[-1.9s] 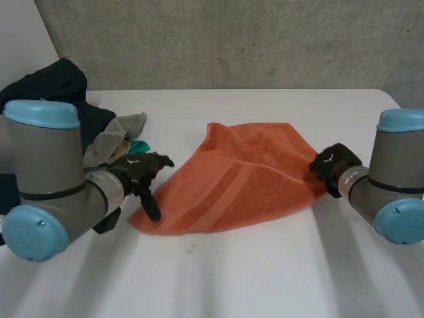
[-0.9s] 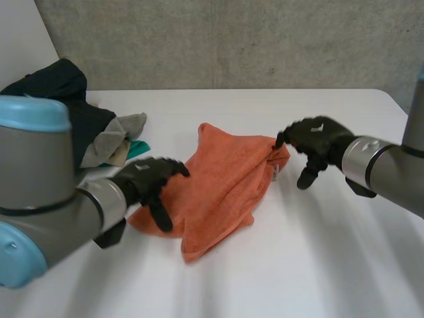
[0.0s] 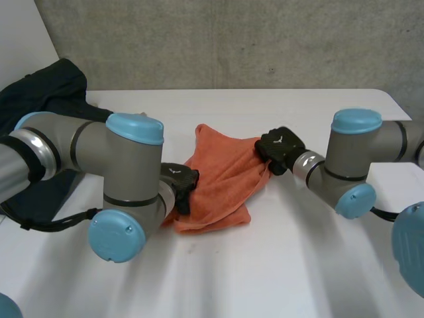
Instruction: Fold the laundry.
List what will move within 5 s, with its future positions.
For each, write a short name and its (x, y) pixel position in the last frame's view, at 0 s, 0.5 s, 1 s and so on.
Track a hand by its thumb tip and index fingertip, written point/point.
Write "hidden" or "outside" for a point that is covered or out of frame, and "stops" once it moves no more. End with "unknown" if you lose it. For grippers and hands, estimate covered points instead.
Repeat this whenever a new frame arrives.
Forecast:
orange towel: (216, 180) (215, 163) (288, 136) (279, 135) (256, 159) (237, 188) (228, 198) (226, 196) (224, 193) (222, 192) (220, 189)
left robot hand: (185, 211)/(195, 187) (151, 142)/(155, 122) (115, 36)/(120, 25) (175, 133)/(187, 85) (191, 180)/(205, 132) (189, 201)/(204, 165) (185, 214)/(201, 177) (179, 220)/(198, 175) (173, 227)/(195, 174) (145, 238)/(166, 188) (129, 240)/(149, 195)
right robot hand: (271, 168)/(262, 160) (325, 123)/(315, 115) (352, 28)/(342, 21) (325, 5)/(314, 0) (301, 68)/(283, 48) (281, 147)/(256, 109) (280, 185)/(251, 138) (291, 195)/(260, 146) (302, 205)/(269, 153) (305, 197)/(274, 164) (299, 160)/(281, 146)

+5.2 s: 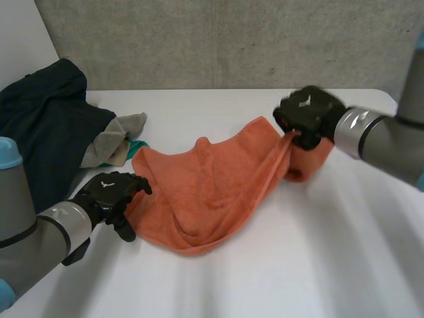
orange towel: (219, 186) (239, 164) (257, 162) (226, 149) (242, 33) (229, 154) (229, 155) (229, 155) (229, 164) (245, 205) (250, 178)
left robot hand: (131, 238)/(150, 193) (147, 242)/(158, 216) (133, 202)/(138, 187) (107, 148)/(111, 134) outside (119, 177)/(122, 166) (108, 170)/(111, 157) (106, 168)/(109, 156) (102, 188)/(107, 176) (100, 248)/(115, 230) (128, 151)/(140, 136)
right robot hand: (296, 141)/(286, 131) (307, 88)/(297, 76) (328, 99)/(318, 87) (340, 155)/(329, 146) outside (328, 182)/(321, 171) (338, 197)/(329, 170) (337, 194)/(328, 173) (354, 192)/(345, 180) (408, 222)/(393, 209) (383, 164)/(375, 150)

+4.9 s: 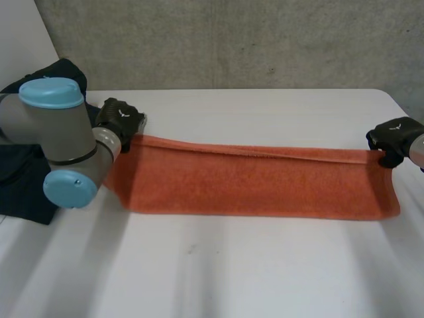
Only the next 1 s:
orange towel: (250, 180) (250, 168) (249, 155)
left robot hand: (127, 147)/(140, 131) (130, 168)/(140, 153) (133, 190)/(140, 176)
right robot hand: (382, 162)/(373, 148) (389, 170)/(382, 157) (397, 178)/(392, 166)

